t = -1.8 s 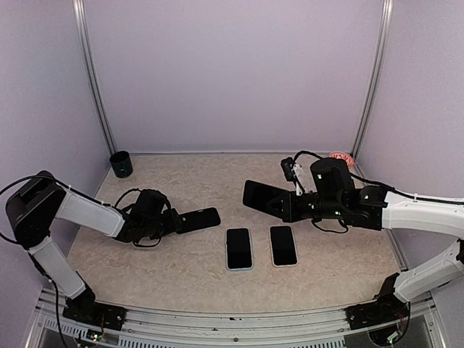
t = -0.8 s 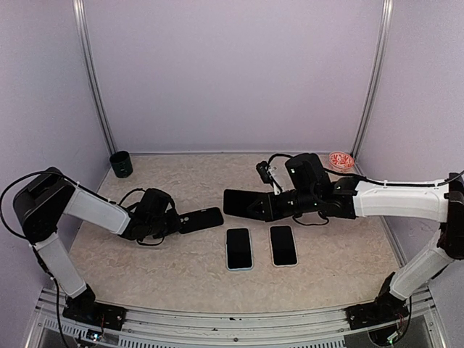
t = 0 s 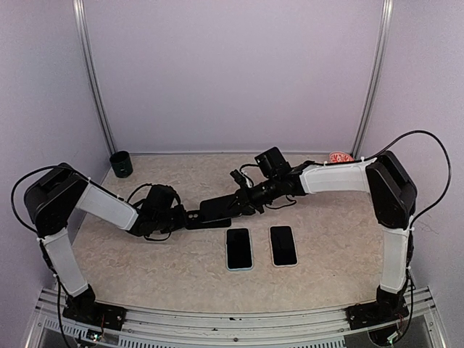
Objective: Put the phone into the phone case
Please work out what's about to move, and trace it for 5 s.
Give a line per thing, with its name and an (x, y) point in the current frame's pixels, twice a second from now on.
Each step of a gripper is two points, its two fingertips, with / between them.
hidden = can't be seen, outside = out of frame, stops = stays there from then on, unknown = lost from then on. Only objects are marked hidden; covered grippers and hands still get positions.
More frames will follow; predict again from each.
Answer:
black phone: (221, 208) (217, 209) (214, 210) (213, 212) (211, 214) (211, 215) (211, 216) (211, 216) (211, 217) (210, 215) (212, 211)
robot's left gripper: (185, 219)/(188, 218) (181, 218)/(191, 214) (177, 220)/(188, 213) (182, 220)/(193, 212) (184, 220)/(195, 212) (187, 219)/(198, 212) (188, 219)/(199, 212) (188, 221)/(199, 214) (188, 222)/(199, 214) (182, 216)/(193, 206) (185, 213)/(194, 205)
robot's right gripper: (225, 211)/(226, 211) (219, 208)/(220, 208) (219, 213)/(219, 214) (218, 216)/(218, 216) (216, 217)/(216, 217) (214, 217)/(215, 218) (214, 218)/(214, 219) (213, 218)/(214, 219) (214, 219)/(215, 220) (214, 217)/(215, 218) (215, 210)/(215, 211)

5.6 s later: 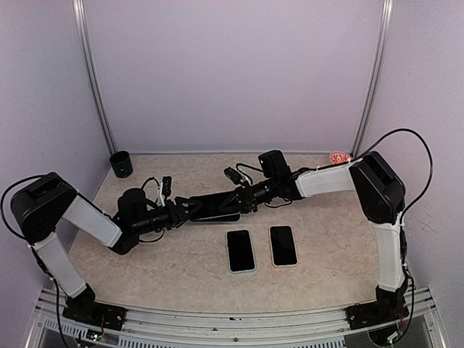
black phone: (215, 207) (218, 207) (218, 207) (219, 207) (214, 208) (207, 209) (200, 209) (198, 206) (211, 216) (220, 217) (229, 212)
black phone case: (215, 211) (218, 211) (218, 210) (219, 209) (214, 209) (207, 210) (200, 209) (198, 207) (211, 216) (220, 217) (229, 212)
robot's left gripper: (196, 210)/(202, 204) (206, 212)/(209, 208) (209, 211)/(210, 209) (210, 209)/(211, 208) (210, 212)/(211, 211) (205, 214)/(205, 213) (191, 212)/(191, 211) (188, 209)/(189, 208) (201, 217)/(201, 217) (209, 219)/(209, 219) (222, 221)/(221, 221)
robot's right gripper: (220, 210)/(221, 210) (225, 212)/(225, 212) (226, 211)/(226, 211) (227, 210)/(227, 211) (227, 213)/(228, 215) (231, 213)/(233, 214) (242, 212)/(245, 212) (248, 233)/(252, 231) (250, 230)/(252, 227) (258, 227)/(257, 223) (256, 220)/(256, 217)

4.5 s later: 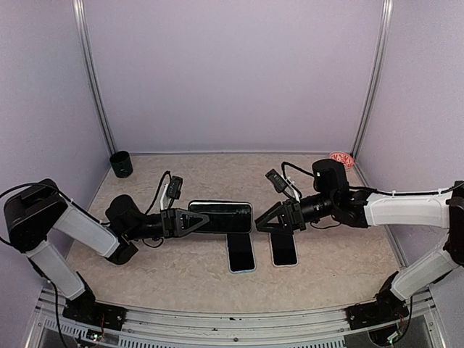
black phone: (220, 217) (229, 212) (238, 207) (239, 209) (240, 210) (240, 211) (241, 212) (241, 215) (240, 219) stops
black phone case: (220, 217) (229, 212) (238, 207) (239, 209) (240, 210) (240, 211) (241, 212) (241, 215) (240, 219) stops
robot's left gripper: (209, 219)/(209, 219) (222, 221)/(221, 221) (227, 208)/(226, 208) (227, 209)/(227, 209) (228, 210)/(227, 210) (229, 210)/(229, 211) (230, 211)/(230, 212) (230, 214)/(230, 214) (229, 220)/(229, 220) stops
robot's right gripper: (258, 227)/(257, 223) (256, 220)/(256, 217) (264, 216)/(264, 213) (265, 216)/(264, 215) (266, 216)/(265, 216) (265, 216)/(266, 216) (266, 218)/(266, 217) (266, 213)/(267, 211) (265, 209)/(266, 207) (265, 213)/(266, 211) (265, 214)/(266, 213)

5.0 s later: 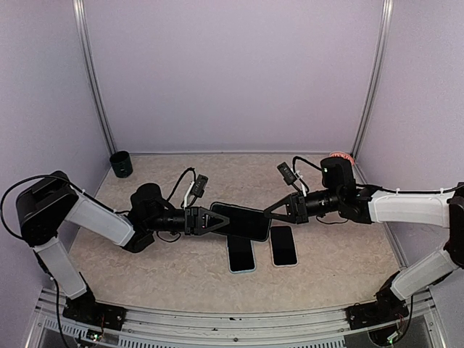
black phone: (240, 222) (237, 214) (235, 209) (235, 207) (234, 208) (234, 207) (232, 209) (231, 216) (229, 226) (230, 237) (233, 248)
black phone case: (240, 222) (237, 214) (235, 209) (235, 207) (234, 208) (234, 207) (232, 209) (231, 216) (229, 226) (230, 237) (233, 248)
robot's left gripper: (229, 221)/(229, 221) (227, 215)/(227, 215) (224, 210)/(224, 210) (224, 208)/(224, 209) (224, 210)/(224, 210) (224, 208)/(224, 208) (222, 209)/(222, 210) (221, 215)/(222, 216) (218, 225)/(219, 226) (222, 235)/(222, 236) (223, 245)/(224, 246)
robot's right gripper: (265, 214)/(266, 213) (267, 213)/(269, 210) (268, 221)/(269, 219) (263, 224)/(263, 222) (258, 229)/(258, 228) (257, 225)/(257, 225) (256, 225)/(256, 226) (256, 220)/(258, 220) (263, 229)/(265, 224) (250, 245)/(252, 238) (250, 239)/(252, 230)

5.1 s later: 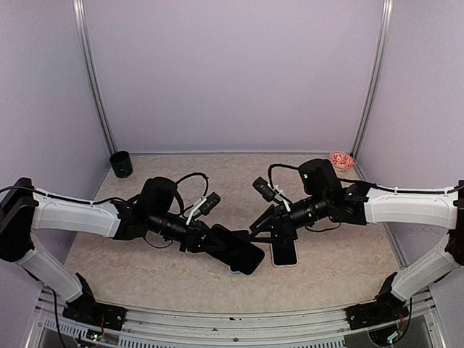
black phone: (234, 249) (237, 251) (238, 252) (239, 249) (241, 227) (241, 217) (239, 216) (239, 218) (222, 227) (202, 234) (193, 243)
black phone case: (234, 249) (237, 251) (238, 252) (239, 249) (241, 227) (241, 217) (239, 216) (239, 218) (222, 227) (202, 234) (193, 243)
robot's left gripper: (224, 246)/(224, 247) (227, 246)/(227, 248) (228, 247)/(228, 249) (228, 230)/(229, 238) (213, 214)/(215, 218) (224, 218)/(227, 220) (232, 216)/(233, 217) (233, 217)/(233, 217) (213, 215)/(214, 214) (196, 230)/(197, 229) (188, 241)/(190, 239)
robot's right gripper: (250, 238)/(251, 229) (247, 246)/(249, 239) (247, 249)/(247, 249) (247, 247)/(247, 246) (252, 225)/(253, 224) (253, 217)/(253, 217) (249, 218)/(249, 218) (248, 218)/(250, 217) (256, 218)/(263, 214) (261, 221)/(270, 216) (264, 219)/(272, 214)

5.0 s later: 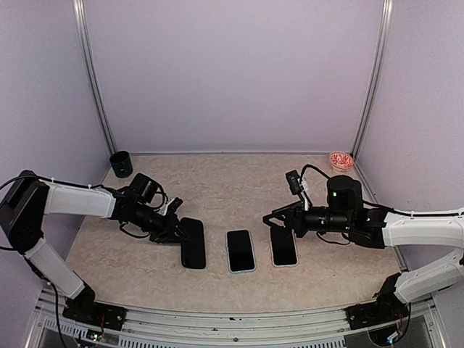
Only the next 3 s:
robot's left gripper: (188, 241)/(190, 239) (189, 243)/(191, 241) (185, 244)/(191, 241) (175, 236)/(183, 231) (167, 205)/(182, 198) (148, 177)/(168, 171) (142, 173)/(168, 172)
robot's right gripper: (264, 219)/(272, 214) (264, 221)/(273, 216) (264, 223)/(273, 218) (263, 226)/(272, 220) (272, 216)/(288, 209) (286, 199)/(311, 189) (288, 183)/(313, 172)

